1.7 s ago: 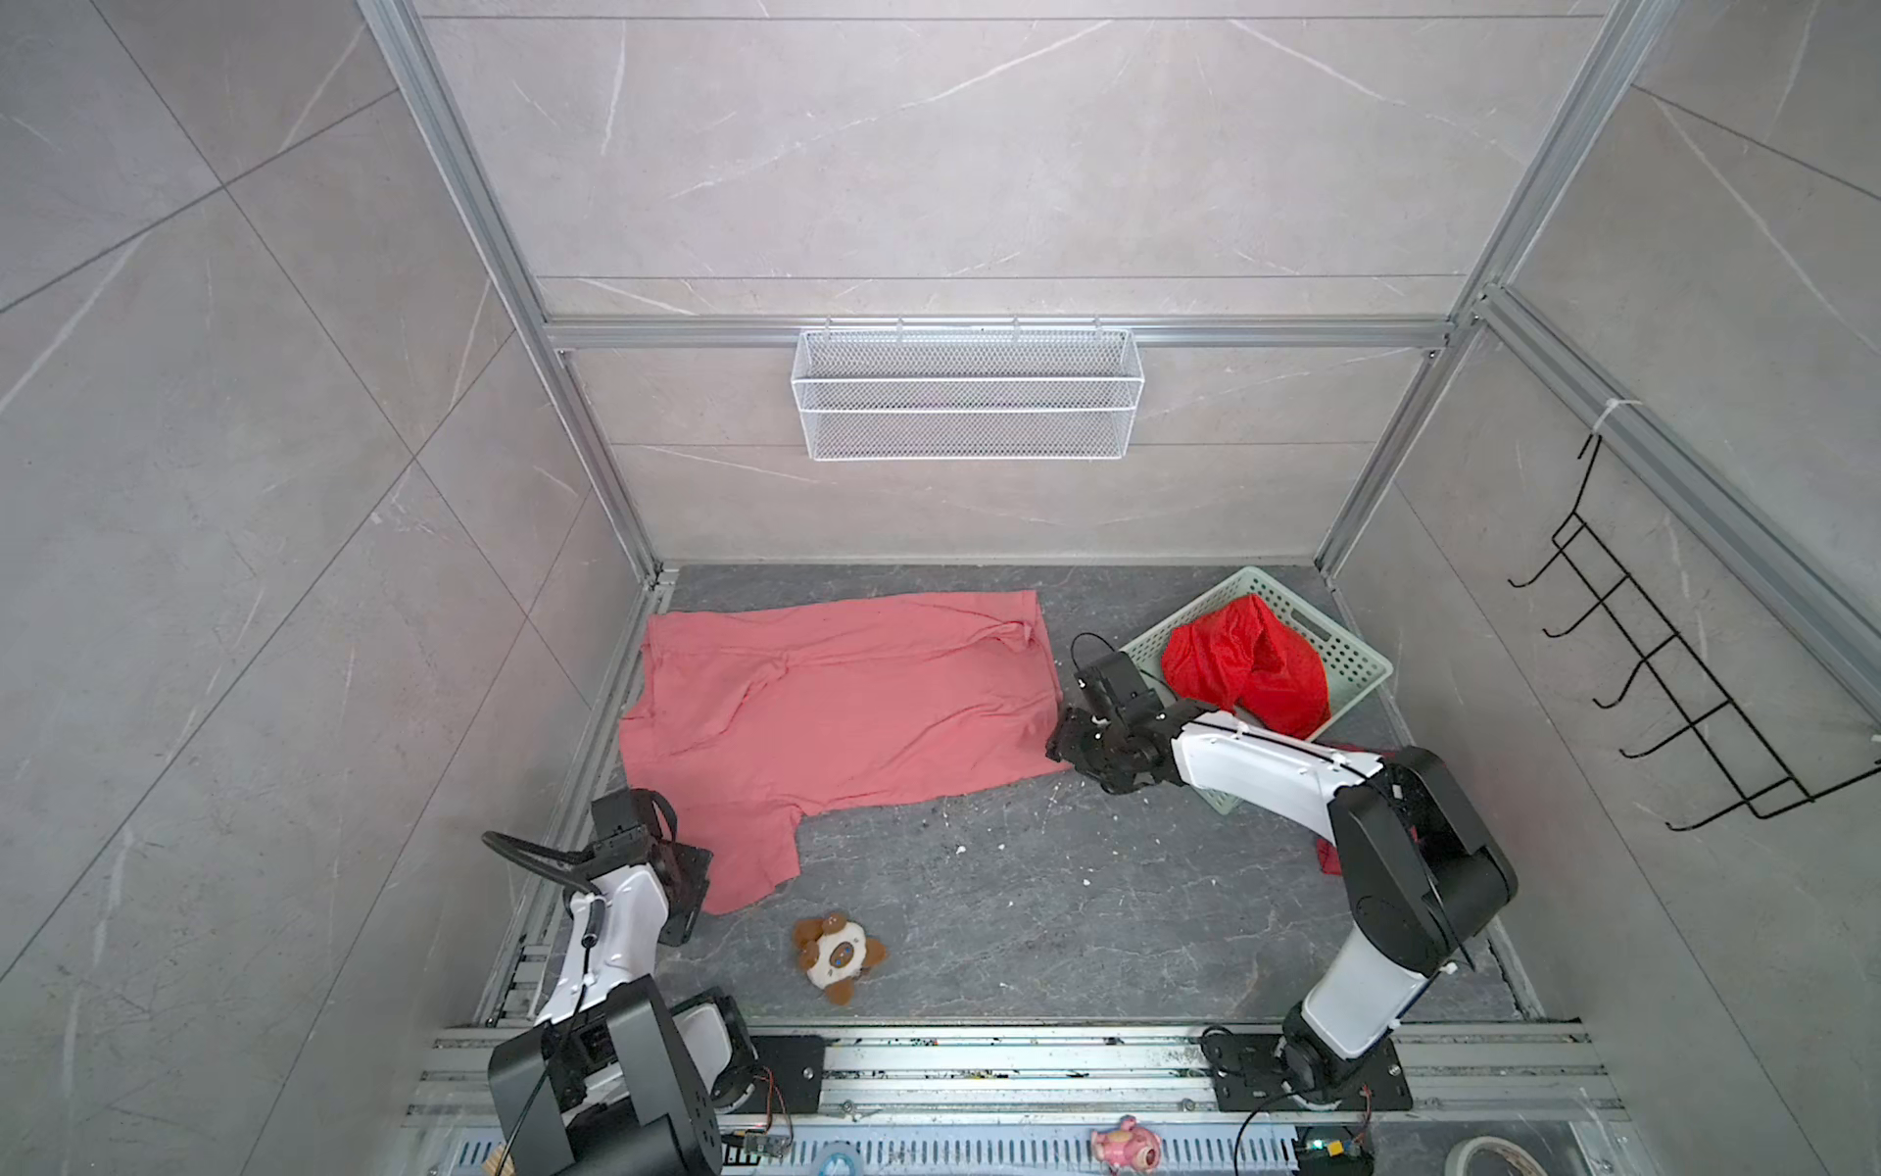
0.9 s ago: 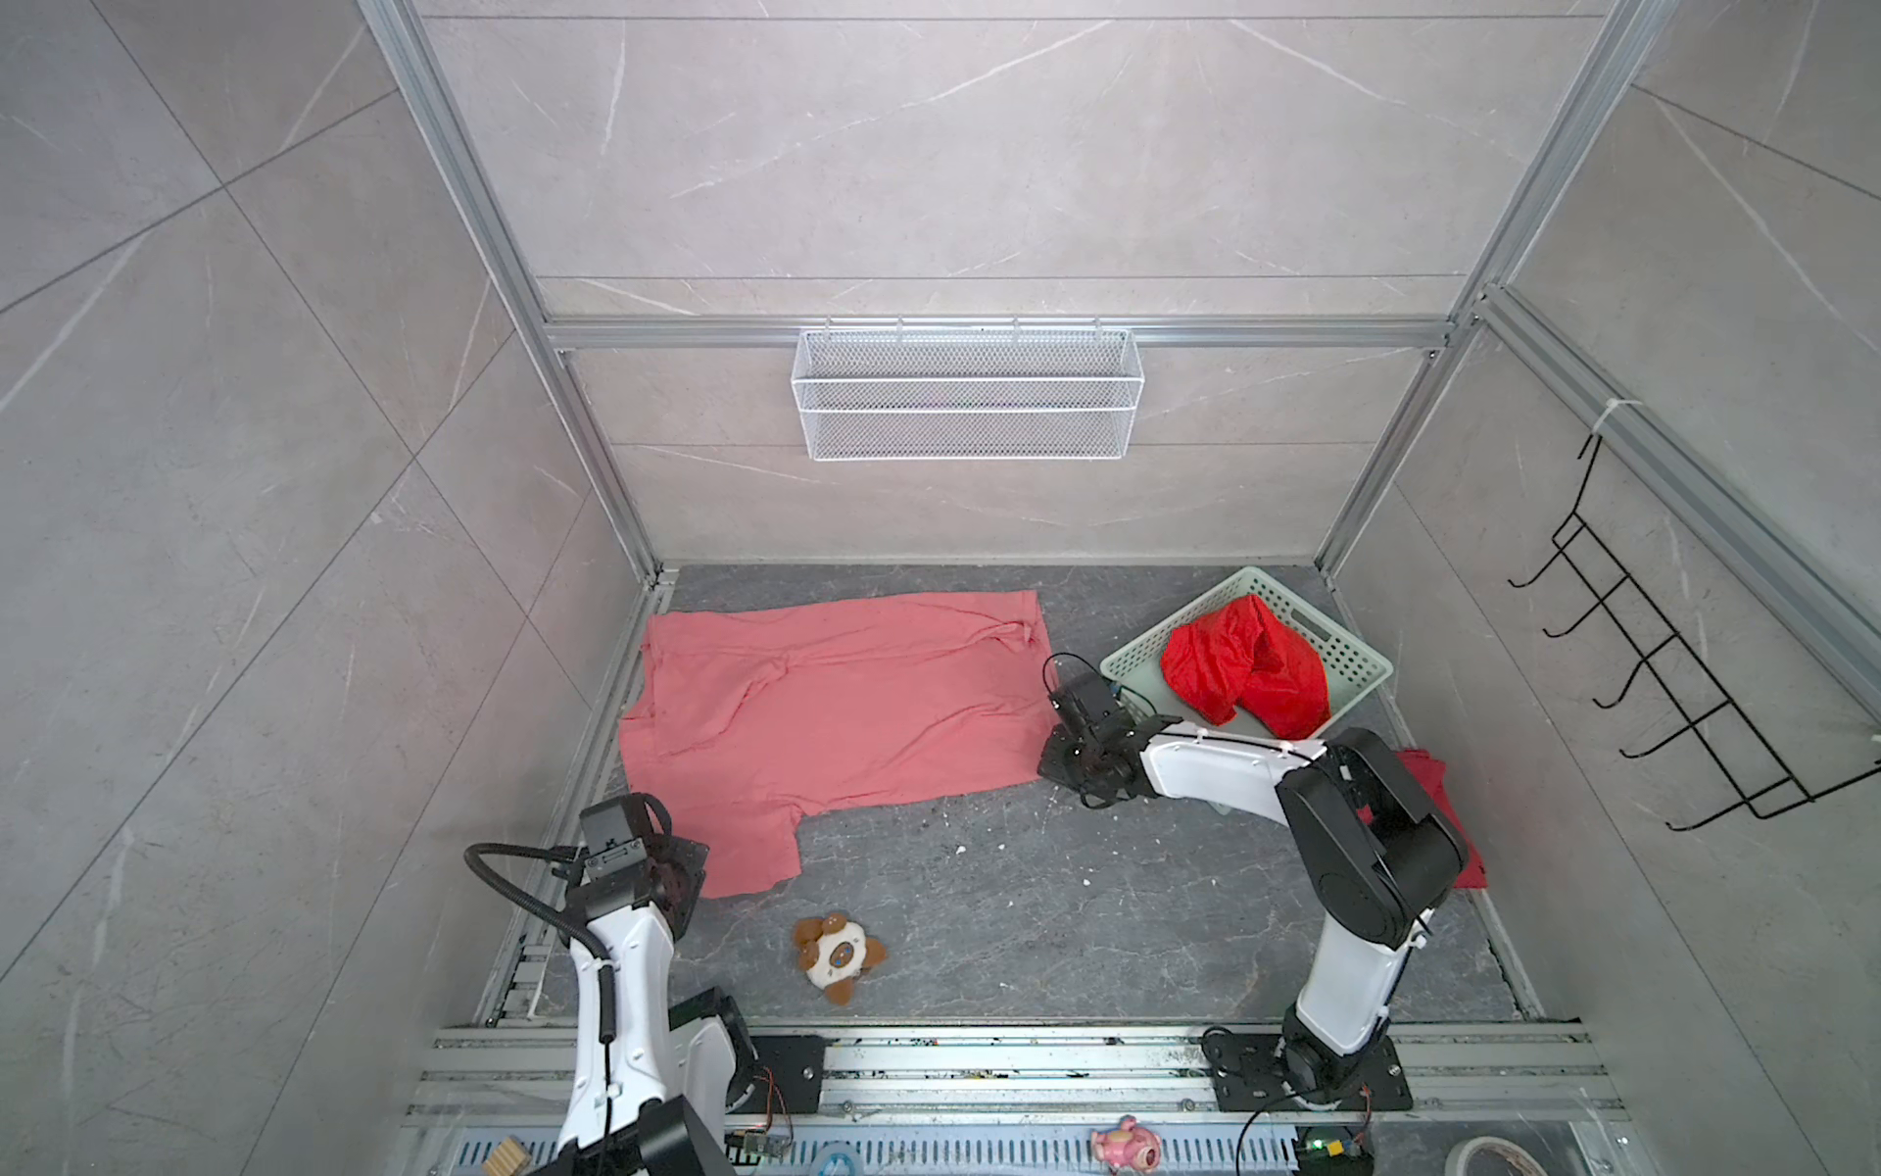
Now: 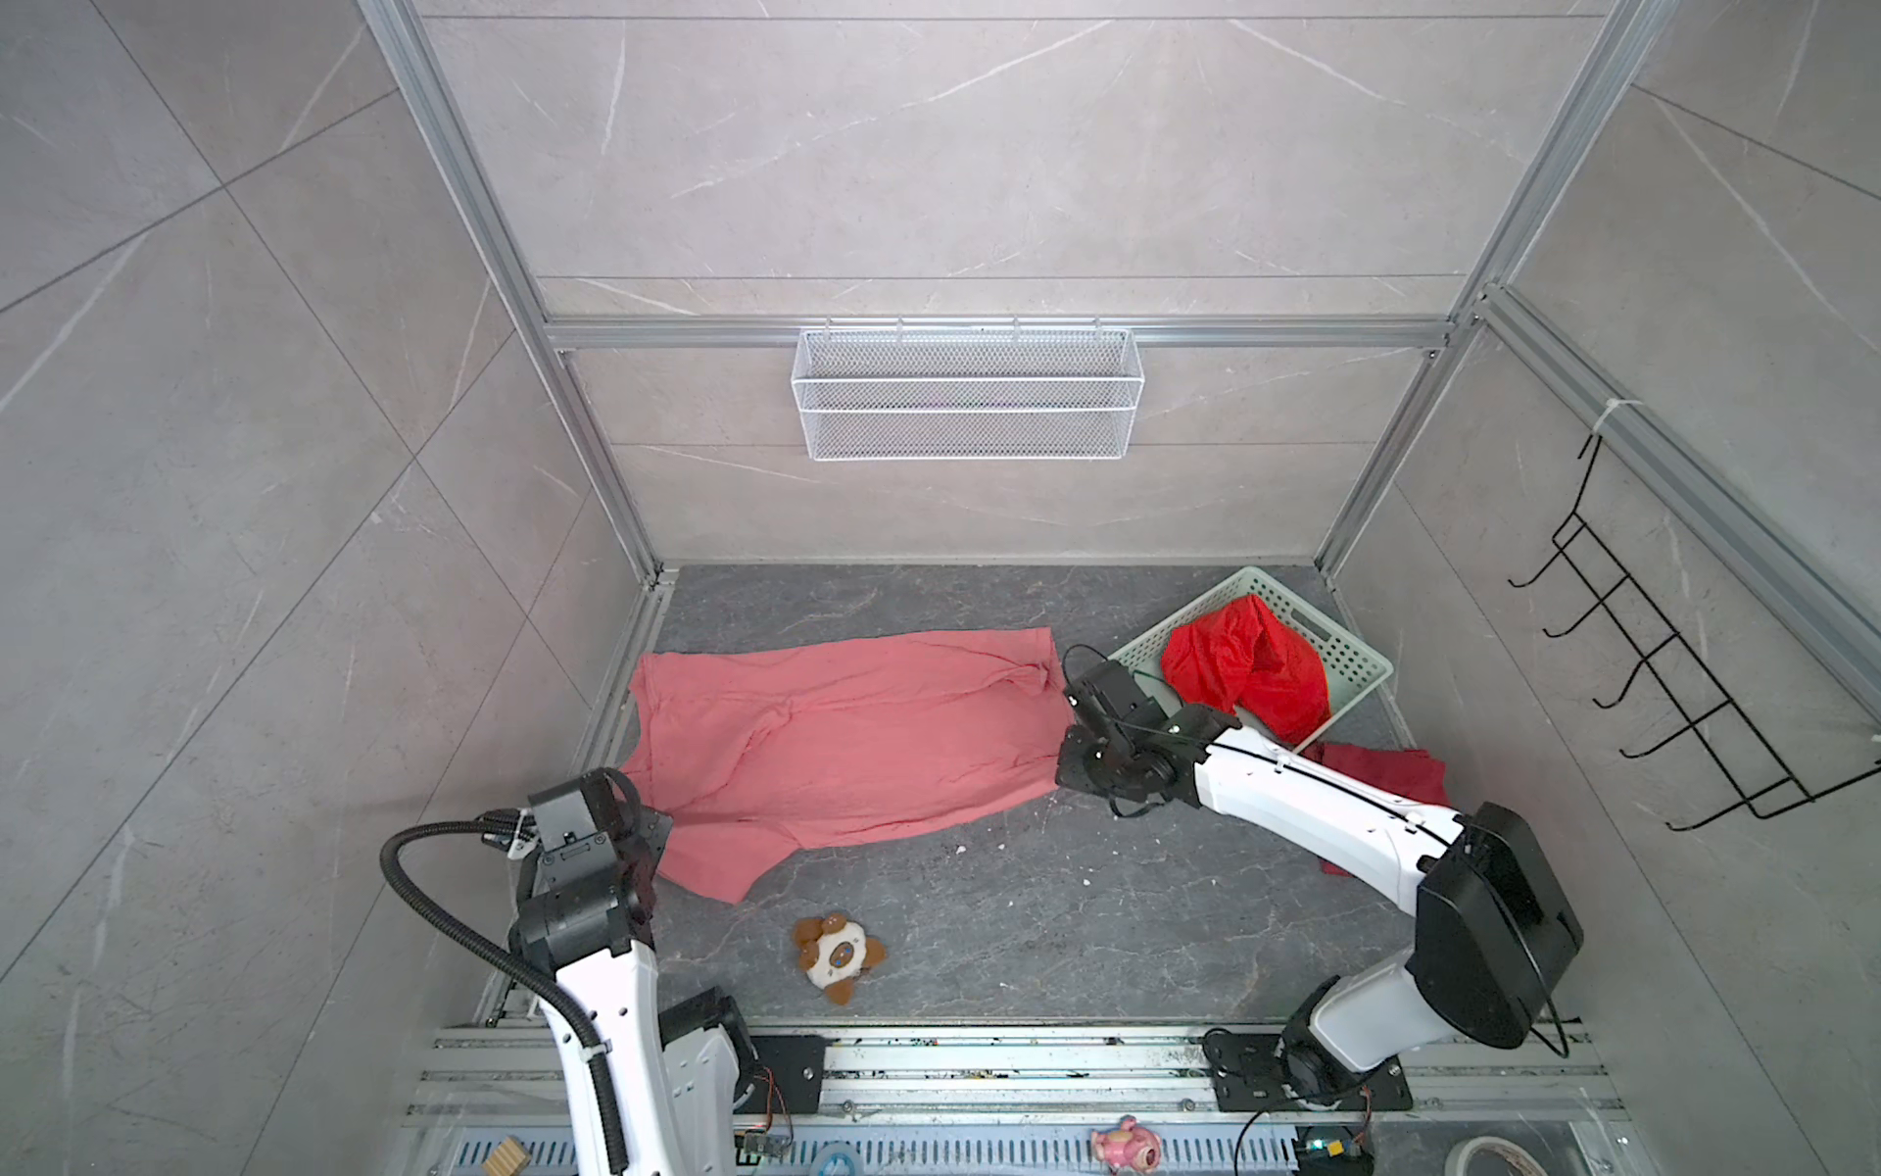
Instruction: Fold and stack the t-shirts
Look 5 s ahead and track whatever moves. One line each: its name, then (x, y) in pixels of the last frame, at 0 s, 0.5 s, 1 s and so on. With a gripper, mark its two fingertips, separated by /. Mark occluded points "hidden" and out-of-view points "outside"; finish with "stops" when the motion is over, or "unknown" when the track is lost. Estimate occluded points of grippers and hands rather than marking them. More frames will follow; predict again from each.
pink t-shirt: (841, 747) (839, 729) (838, 720) (838, 720) (840, 719) (854, 708) (890, 697) (944, 729) (955, 744) stops
robot's left gripper: (633, 843)/(633, 843) (643, 727)/(643, 727) (661, 674)/(664, 667) (640, 664)/(655, 637) (714, 729)/(730, 702) (727, 744)/(742, 718) (765, 664)/(779, 642) (870, 615)/(884, 597) (864, 604)/(881, 585) (845, 632)/(870, 611) (864, 655)/(890, 637)
robot's right gripper: (1075, 768)/(1077, 768) (1045, 667)/(1047, 667) (1035, 655)/(1041, 656) (1022, 613)/(1051, 619) (979, 628)/(998, 631) (1004, 682)/(1020, 684) (1025, 738)/(1041, 742) (1002, 825)/(1023, 826) (1017, 815)/(1052, 812) (990, 768)/(1031, 763) (1015, 825)/(1054, 824)

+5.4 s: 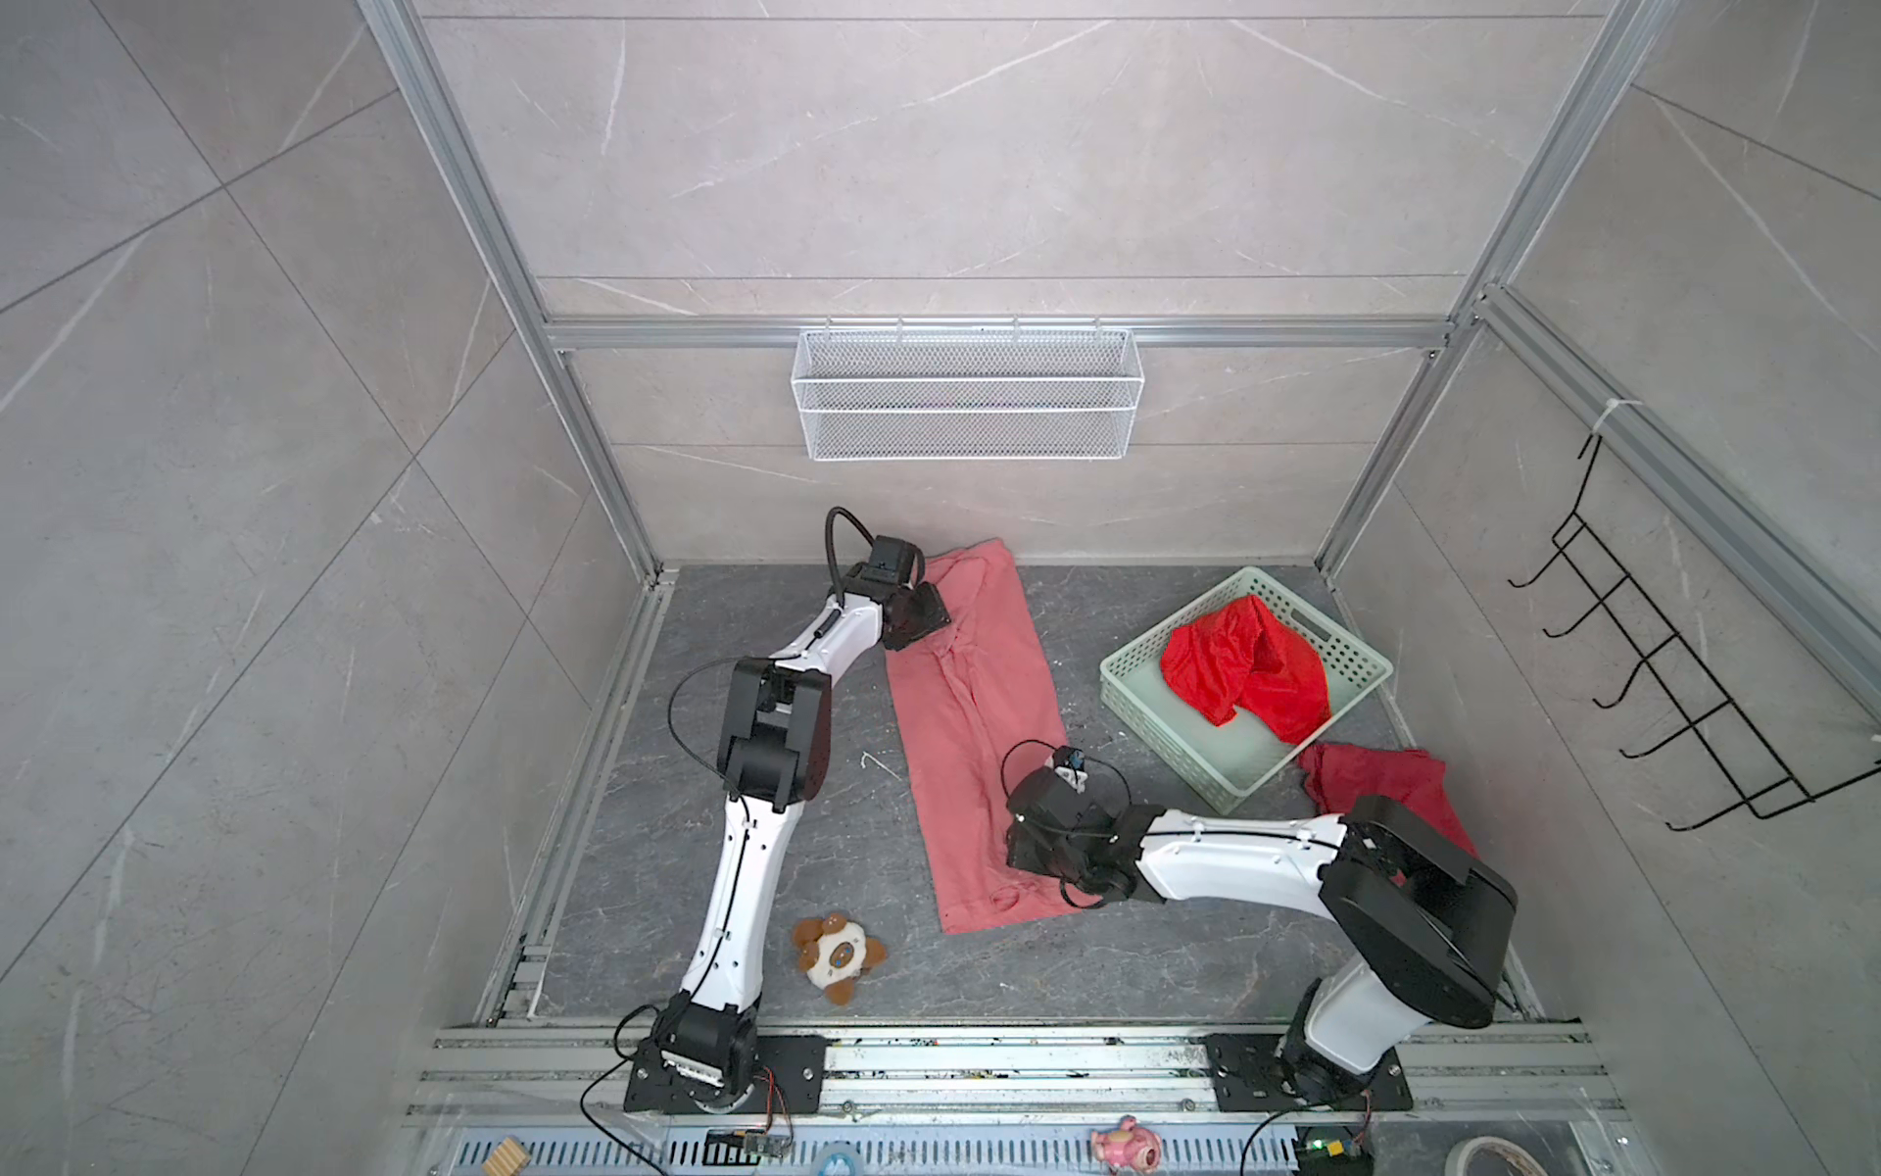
pink t-shirt: (985, 738) (991, 750) (998, 752) (1002, 753) (1002, 753) (1002, 753) (1002, 753) (999, 763) (993, 728) (991, 694) (991, 688)
robot's left gripper: (924, 633)/(950, 618) (947, 637)/(973, 622) (943, 619)/(972, 606) (934, 763)/(972, 754) (899, 935)/(942, 926) (927, 940)/(965, 930) (934, 947)/(965, 939) (943, 941)/(943, 941) (945, 835)/(945, 835) (942, 708)/(942, 708) (937, 685)/(937, 685)
robot's right gripper: (1009, 839)/(1045, 846) (999, 858)/(1037, 866) (1017, 834)/(1069, 832) (1039, 790)/(1094, 786) (1082, 893)/(1133, 899) (1082, 918)/(1127, 930) (1070, 915)/(1099, 923) (1084, 941)/(1085, 941) (1033, 834)/(1035, 834) (1037, 732)/(1038, 732) (1041, 691)/(1043, 691)

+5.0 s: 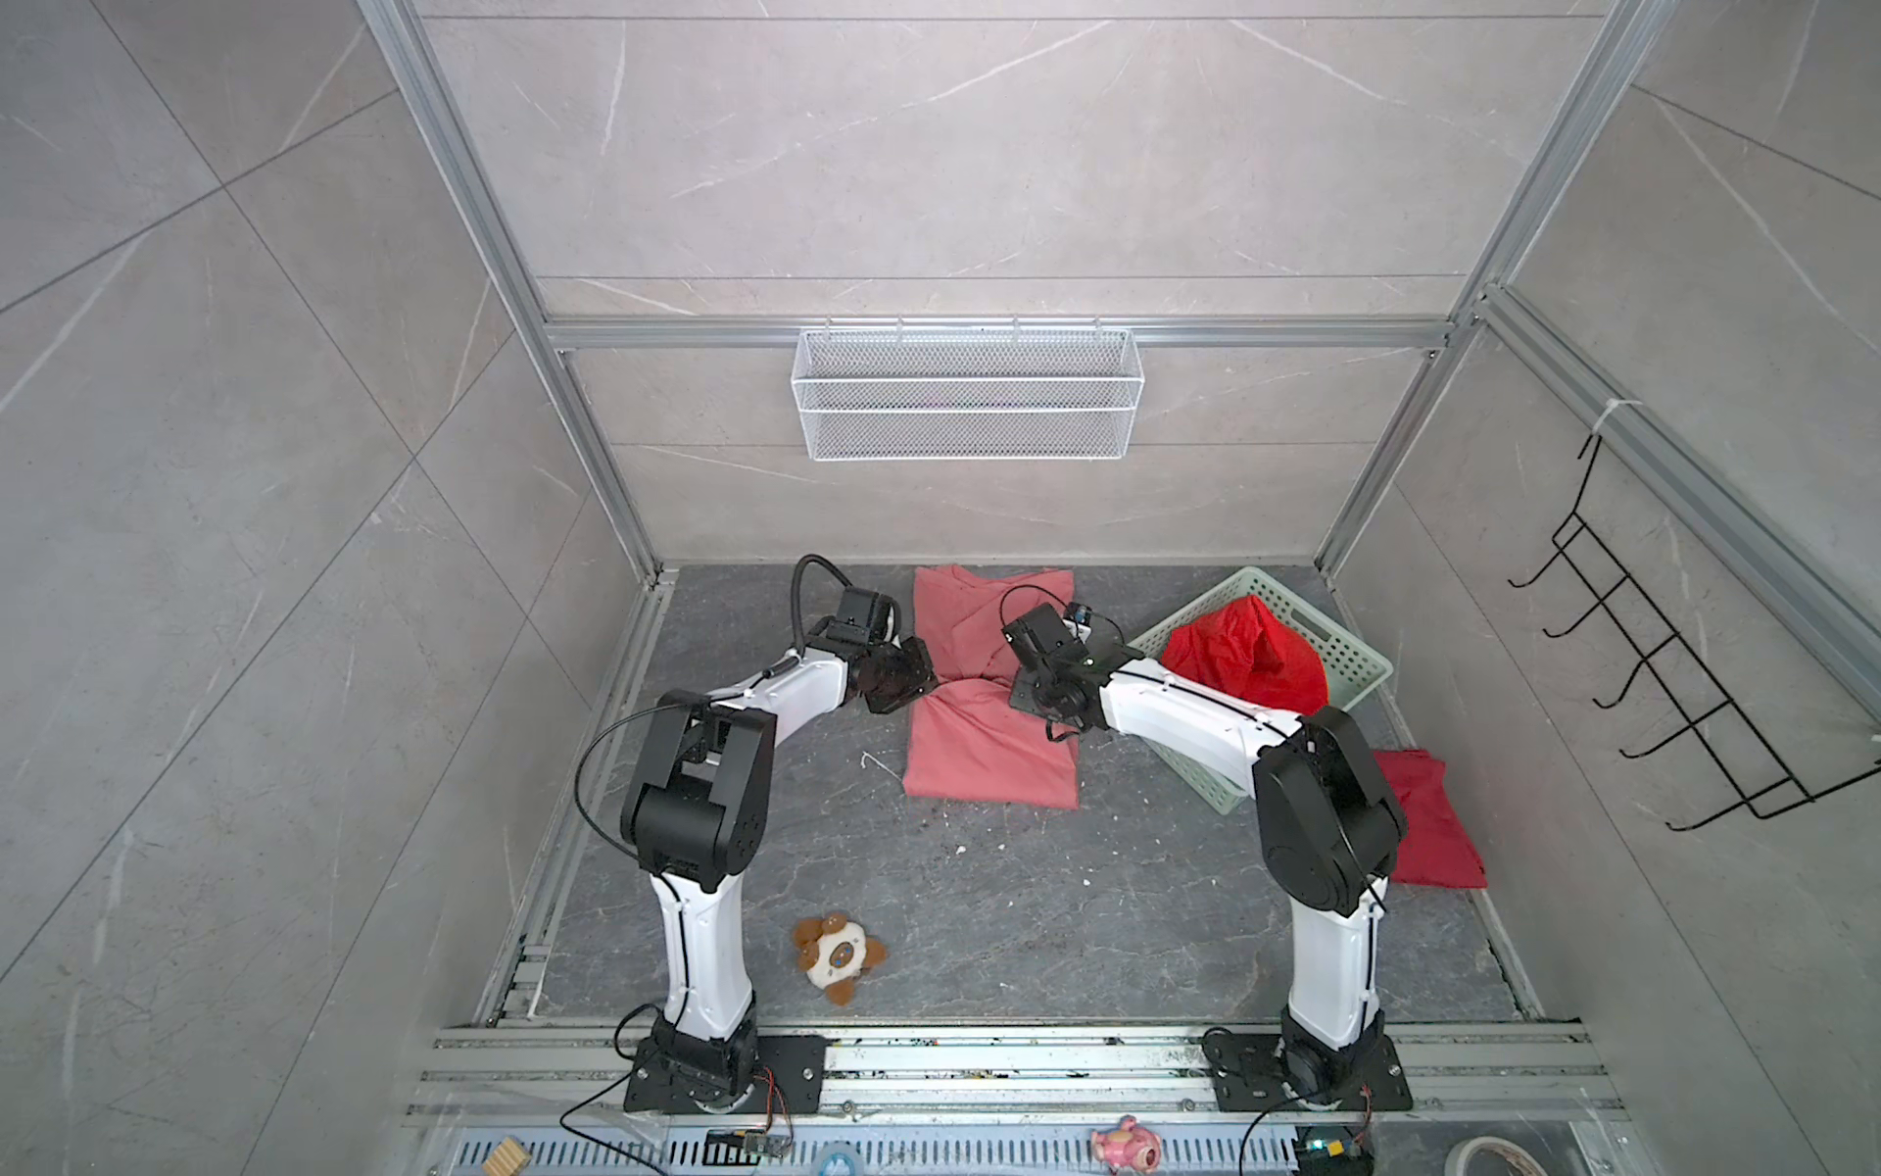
pink t-shirt: (991, 688) (988, 681) (988, 679) (988, 679) (993, 688) (1014, 729) (1018, 733) (1020, 735) (997, 746) (982, 753) (984, 755)
robot's left gripper: (937, 685)/(937, 685) (927, 653)/(940, 644) (897, 657)/(927, 639) (919, 752)/(949, 733) (918, 813)/(947, 793) (887, 873)/(921, 850) (950, 775)/(984, 759) (964, 823)/(998, 808) (929, 875)/(962, 855) (897, 885)/(934, 865) (883, 907)/(919, 889)
robot's right gripper: (1041, 691)/(1043, 691) (1033, 659)/(1063, 668) (1028, 665)/(1057, 673) (1007, 754)/(1036, 760) (1027, 788)/(1056, 795) (1054, 839)/(1084, 845) (1040, 778)/(1081, 782) (1040, 788)/(1077, 792) (1002, 827)/(1036, 827) (1052, 855)/(1095, 857) (1050, 876)/(1091, 889)

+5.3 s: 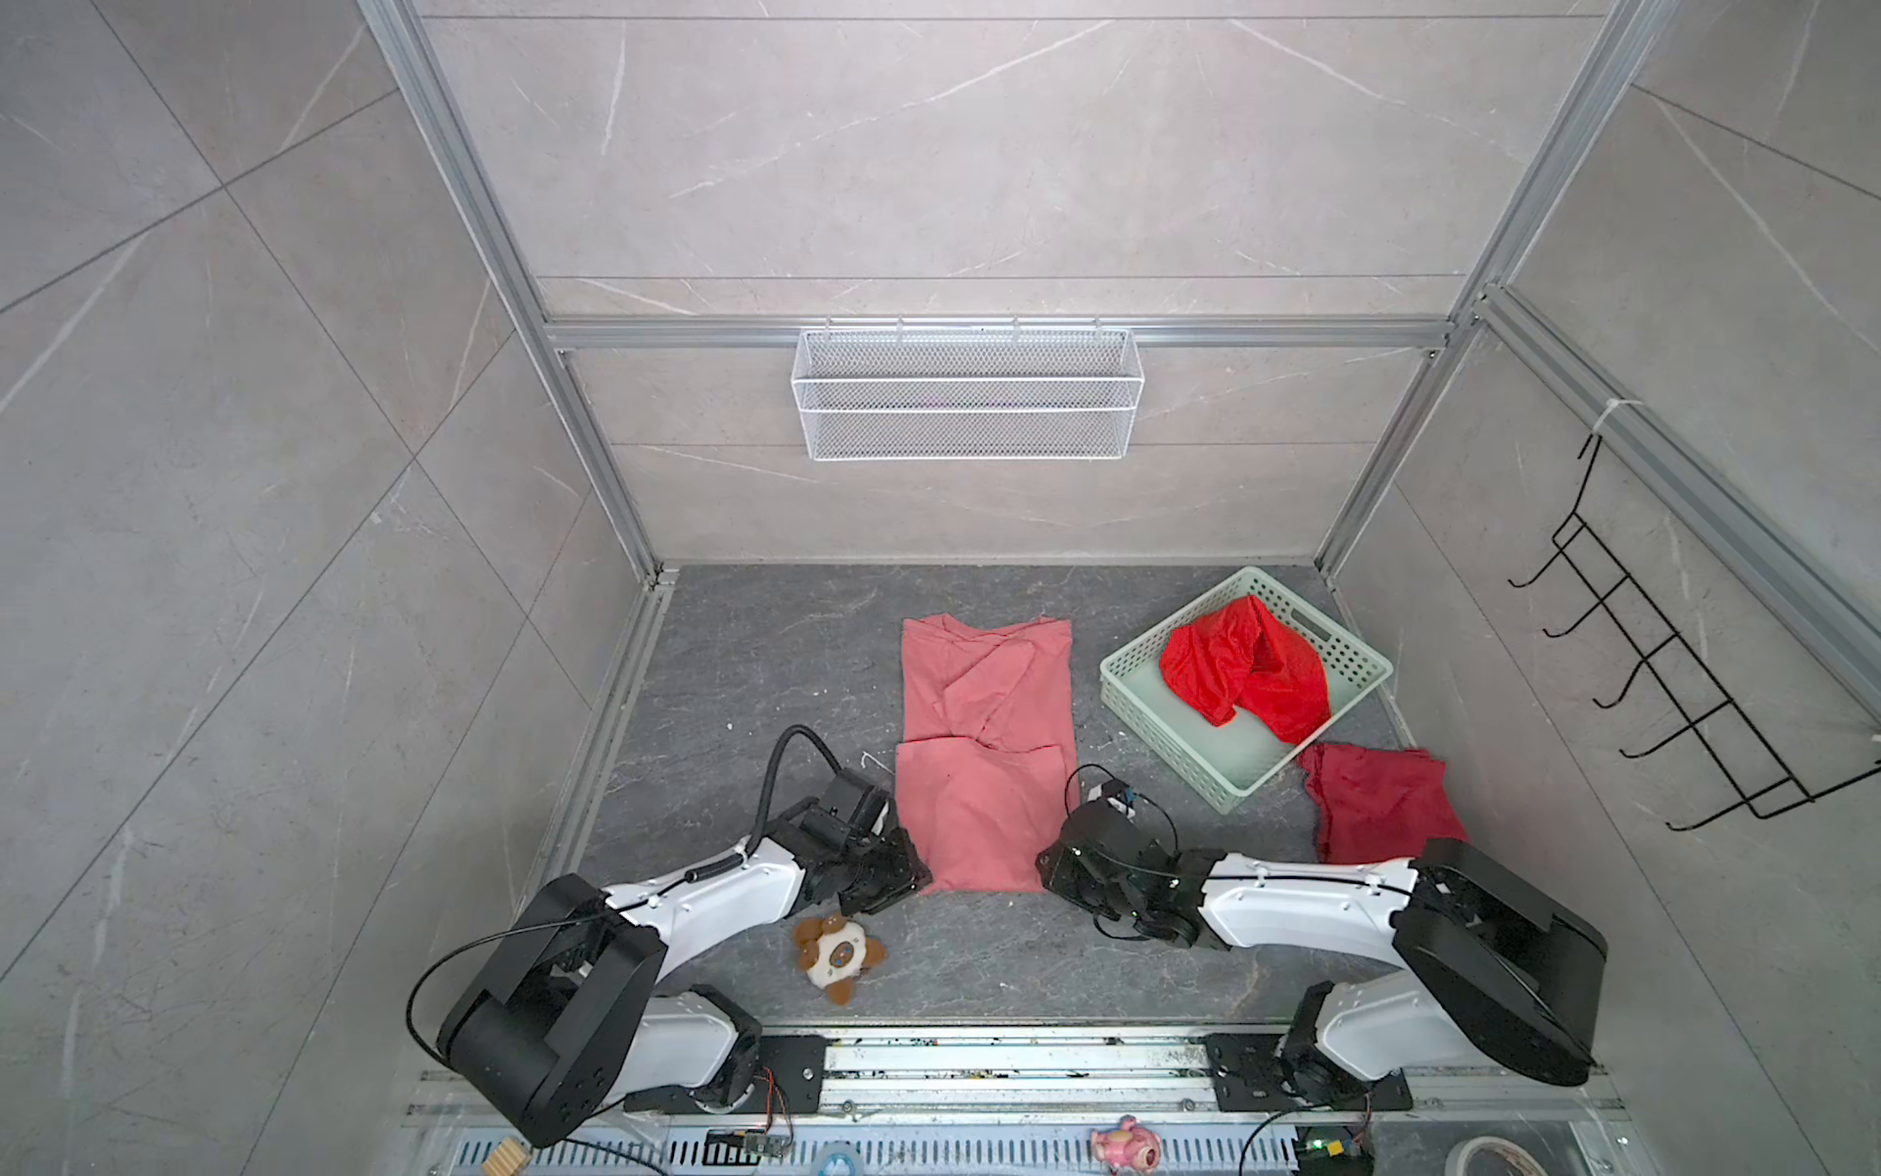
pink t-shirt: (985, 756) (993, 774) (1003, 751) (1000, 714) (991, 690) (992, 686) (996, 688) (972, 747) (964, 788) stops
robot's left gripper: (912, 893)/(929, 884) (910, 893)/(910, 893) (940, 784)/(940, 784) (971, 651)/(971, 651) (971, 608)/(971, 608) (921, 641)/(944, 620) (931, 725)/(954, 705) (894, 810)/(927, 787) (851, 753)/(888, 738) (876, 749)/(909, 736) (898, 746)/(908, 741)
robot's right gripper: (1038, 863)/(1058, 873) (1069, 904)/(1072, 904) (1049, 821)/(1052, 822) (1053, 710)/(1058, 713) (1052, 643)/(1082, 659) (1008, 652)/(1037, 663) (977, 700)/(1002, 703) (950, 784)/(975, 778) (982, 732)/(1022, 728) (1012, 725)/(1054, 726) (1008, 736)/(1032, 737)

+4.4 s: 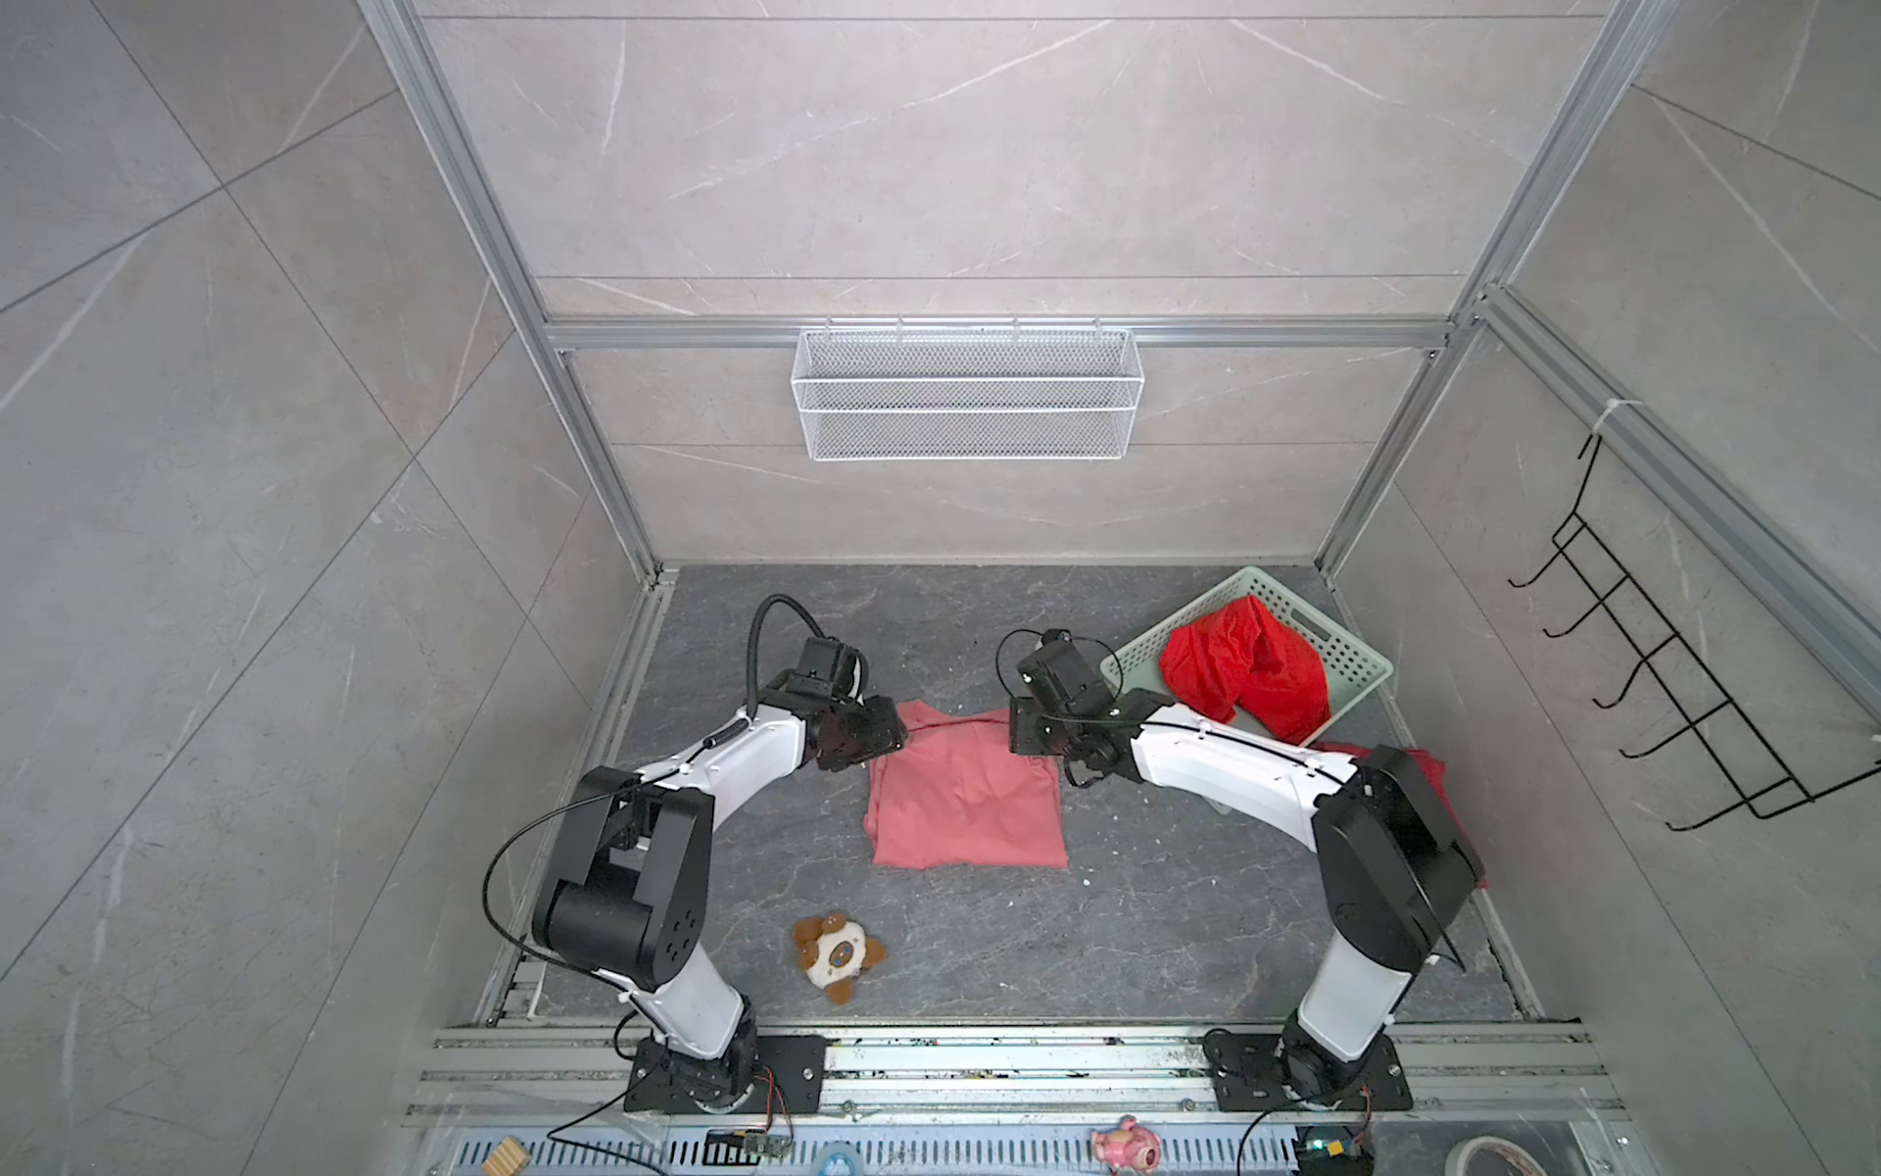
pink t-shirt: (964, 788) (964, 788) (964, 788) (965, 770) (966, 752) stops
robot's left gripper: (873, 749)/(906, 736) (892, 748)/(913, 740) (903, 738)/(903, 738) (896, 699)/(896, 699) (899, 704)/(899, 704) (866, 696)/(885, 685) (933, 698)/(954, 688) (910, 706)/(928, 695) (893, 707)/(911, 695) (890, 710)/(908, 697) (940, 693)/(968, 694)
robot's right gripper: (1011, 721)/(1053, 720) (1006, 735)/(1042, 737) (1022, 740)/(1025, 740) (1033, 700)/(1036, 700) (1016, 688)/(1021, 688) (1031, 667)/(1062, 670) (990, 678)/(1012, 681) (988, 675)/(1008, 678) (1001, 683)/(1022, 688) (1033, 687)/(1057, 690) (1072, 654)/(1108, 658)

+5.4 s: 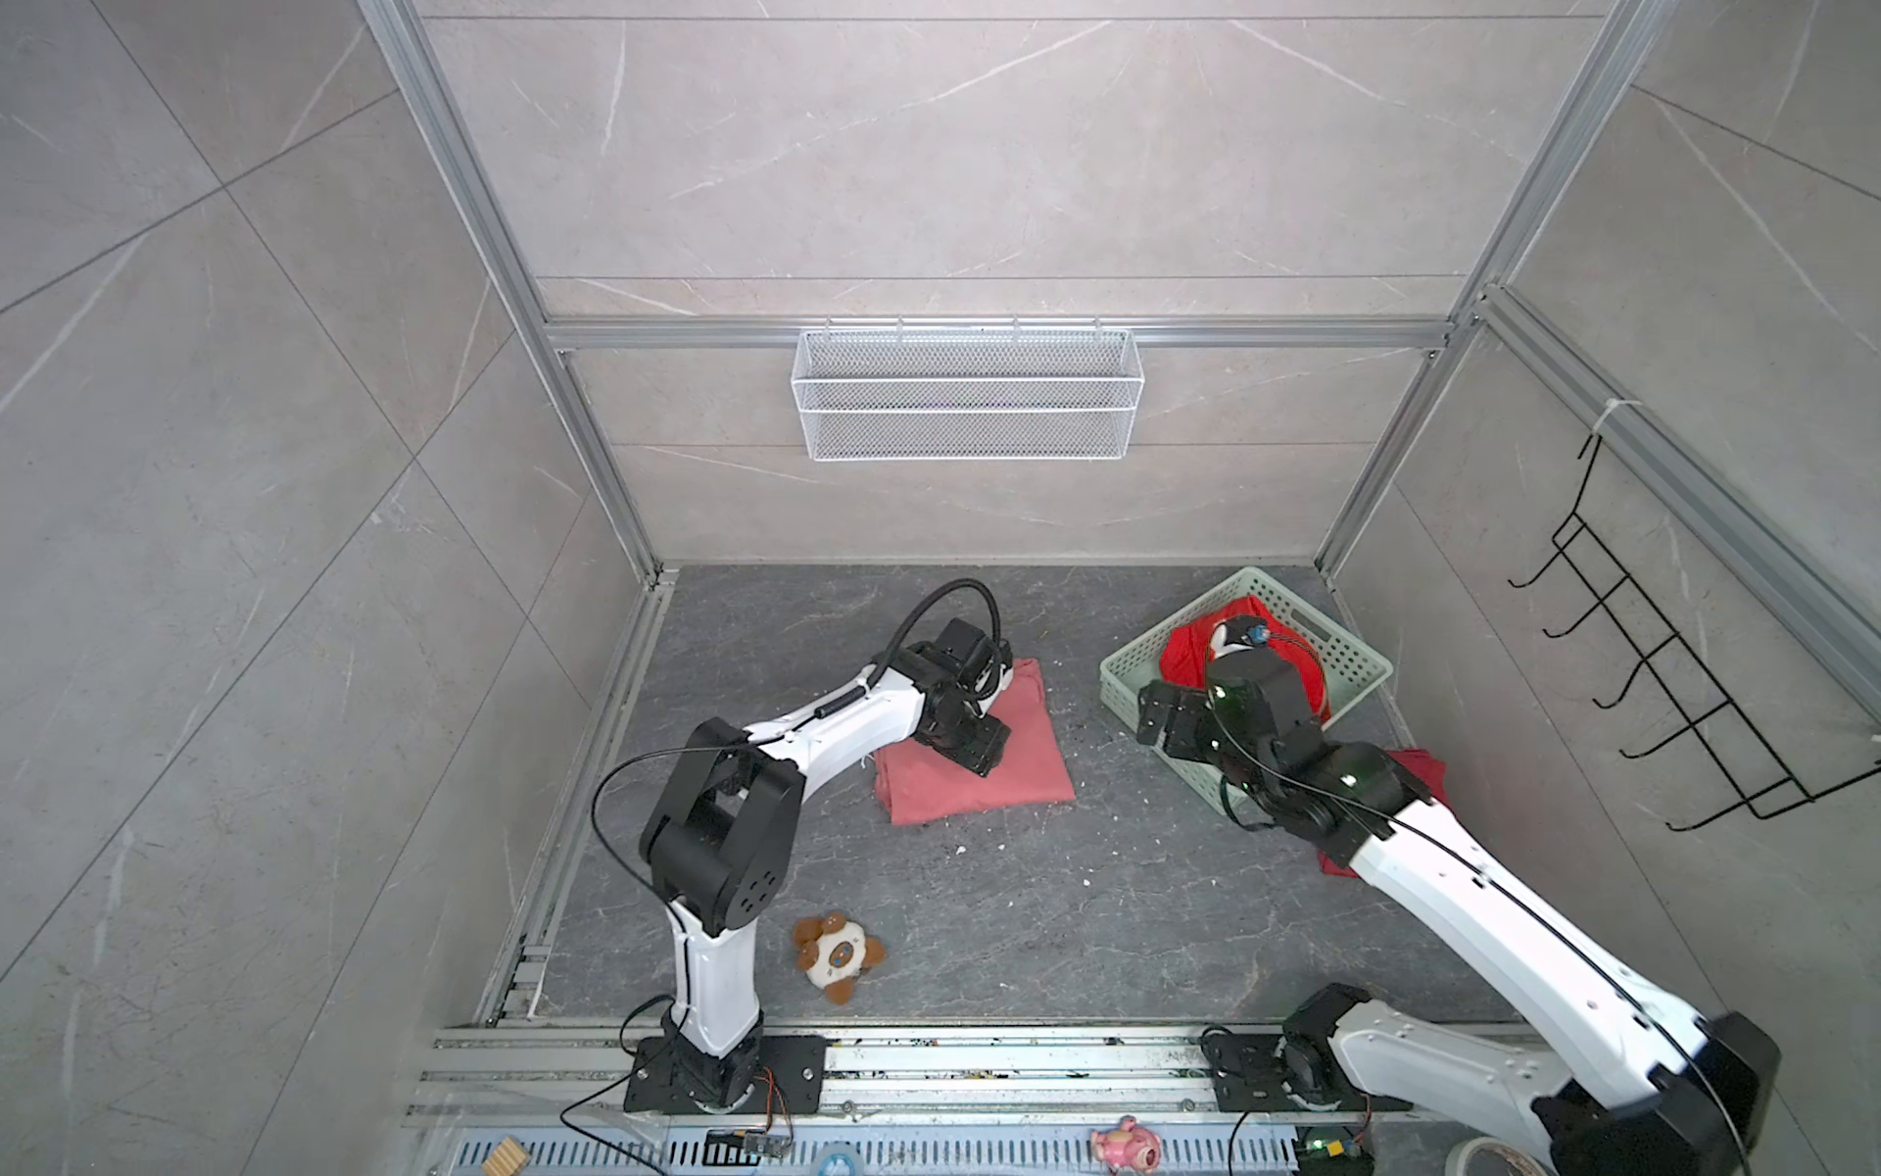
pink t-shirt: (967, 744) (959, 740) (893, 727) (768, 752) (695, 793) (667, 826) (647, 850) (647, 850) (645, 850) (647, 829) (834, 743)
robot's left gripper: (963, 745)/(999, 763) (965, 754)/(1000, 778) (917, 731)/(958, 731) (758, 749)/(791, 721) (664, 813)/(683, 770) (662, 834)/(677, 789) (665, 809)/(684, 761) (714, 724)/(756, 688) (666, 800)/(713, 756) (666, 828)/(694, 775) (844, 731)/(867, 688)
robot's right gripper: (1141, 694)/(1220, 706) (1215, 725)/(1301, 749) (1216, 729)/(1303, 753) (1207, 731)/(1292, 754) (1194, 726)/(1278, 748) (1190, 725)/(1274, 746) (1185, 713)/(1271, 729) (1220, 695)/(1307, 715) (1159, 708)/(1233, 727) (1083, 727)/(1148, 743) (1037, 739)/(1096, 759)

